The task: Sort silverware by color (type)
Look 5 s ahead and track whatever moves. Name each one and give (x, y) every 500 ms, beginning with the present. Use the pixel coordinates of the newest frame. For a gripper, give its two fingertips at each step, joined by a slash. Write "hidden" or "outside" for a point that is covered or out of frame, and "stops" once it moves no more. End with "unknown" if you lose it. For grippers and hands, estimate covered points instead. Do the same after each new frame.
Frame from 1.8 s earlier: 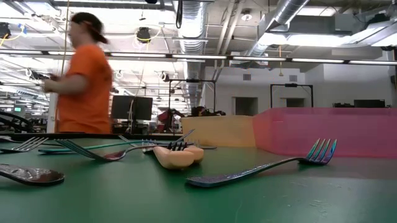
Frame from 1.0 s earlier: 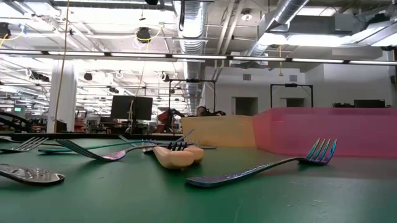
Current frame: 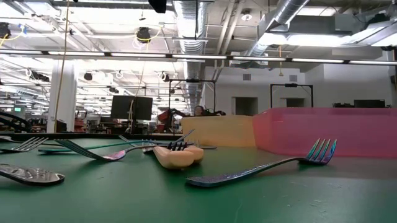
shiny metal fork: hidden hidden hidden hidden (205, 22) hidden hidden hidden (297, 95) (298, 95) hidden
robot's left gripper: outside outside outside (196, 6)/outside (190, 25)/(192, 19) (183, 32)/(185, 25) (150, 8)/outside (139, 17)/(137, 8) stops
robot's right gripper: outside outside outside outside outside (213, 3)/(213, 4) (258, 42)/(258, 43) (281, 74)/(281, 74) (279, 86)/(280, 85) (299, 103)/(300, 103) (303, 119)/(304, 118)

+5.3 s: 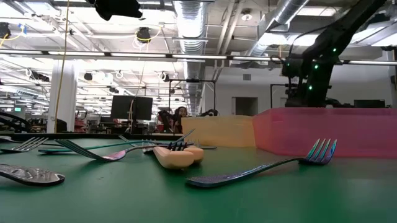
teal metallic fork: (118, 144) (118, 144) (118, 144) (118, 144) (118, 144) (118, 144) (118, 144) (118, 144) (120, 145) (126, 129) (132, 51)
robot's left gripper: (141, 15)/(139, 8) (140, 16)/(139, 9) (134, 26)/(131, 20) (124, 42)/(120, 35) (130, 63)/(124, 57) (128, 101)/(127, 97) (130, 115)/(129, 113) (132, 129)/(131, 130) (137, 153)/(135, 153) (135, 146)/(135, 146) (157, 47)/(157, 46)
robot's right gripper: (304, 130)/(305, 130) (303, 142)/(305, 141) (299, 142)/(305, 140) (292, 114)/(298, 113) (283, 69)/(288, 74) (288, 69)/(293, 73) (285, 83)/(290, 86) (284, 87)/(289, 90) (284, 85)/(288, 89) (283, 85)/(287, 88) (246, 49)/(250, 55)

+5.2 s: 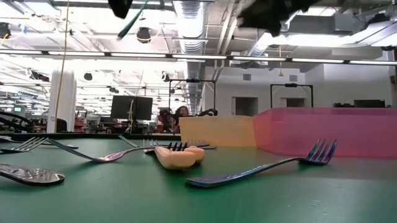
teal metallic fork: (134, 20) (151, 22) (153, 24) (155, 27) (163, 28) (164, 31) (166, 35) hidden (264, 49) (300, 96) hidden
robot's left gripper: outside outside outside outside outside outside (178, 12)/(177, 5) (171, 34)/(170, 25) (157, 37)/(156, 28) outside outside
robot's right gripper: (235, 17)/(237, 25) outside outside/(180, 2) outside outside outside outside (195, 13)/(196, 14) (273, 70)/(273, 70) (306, 111)/(306, 110) (308, 134)/(308, 134)

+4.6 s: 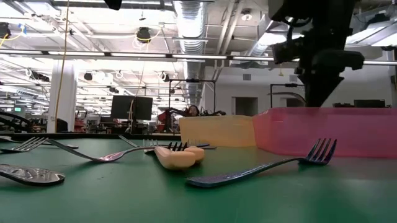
robot's left gripper: outside outside outside (142, 8)/outside (112, 64)/(107, 57) (68, 127)/(62, 130) (52, 141)/(45, 146) (44, 126)/(48, 125) outside outside outside
robot's right gripper: (310, 115)/(310, 115) (311, 138)/(310, 138) (300, 142)/(299, 141) (301, 142)/(299, 140) (292, 111)/(289, 114) (296, 96)/(291, 101) stops

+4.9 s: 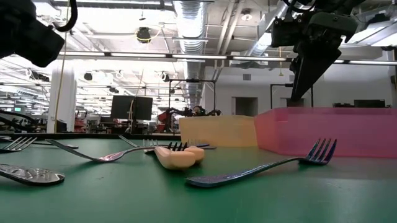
fork with orange handle: (11, 148) (10, 148) (7, 147) (14, 148) (27, 146) (76, 128) (149, 82) (175, 15) (183, 3) (185, 5) (188, 7)
silver utensil with rounded handle: (28, 175) (28, 175) (28, 175) hidden hidden (11, 172) stops
robot's left gripper: outside outside outside outside (29, 148)/(30, 148) (110, 120)/(111, 120) (170, 67)/(170, 66) outside outside outside outside
robot's right gripper: (297, 96)/(293, 101) (297, 96)/(293, 101) (292, 93)/(288, 98) (291, 92)/(287, 98) (290, 92)/(286, 98) (275, 83)/(272, 90) (229, 39)/(229, 50) outside/(202, 12) outside outside outside

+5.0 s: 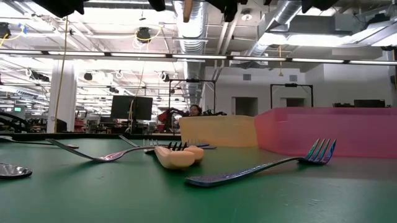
fork with orange handle: (188, 7) (190, 11) (193, 14) (195, 22) (203, 28) (216, 49) (228, 82) (231, 103) (232, 116) hidden hidden
robot's left gripper: outside outside outside outside (180, 6)/outside (162, 14)/(163, 1) (159, 22)/(160, 10) (158, 24)/(159, 12) (158, 25)/(159, 14) (157, 26)/(159, 15) (156, 30)/(158, 20)
robot's right gripper: outside outside outside (189, 2)/(190, 6) (195, 14)/(197, 18) (208, 42)/(209, 43) (221, 85)/(221, 83) (236, 122)/(235, 120) (236, 124)/(234, 123) (239, 138)/(238, 137) (239, 139)/(238, 138)

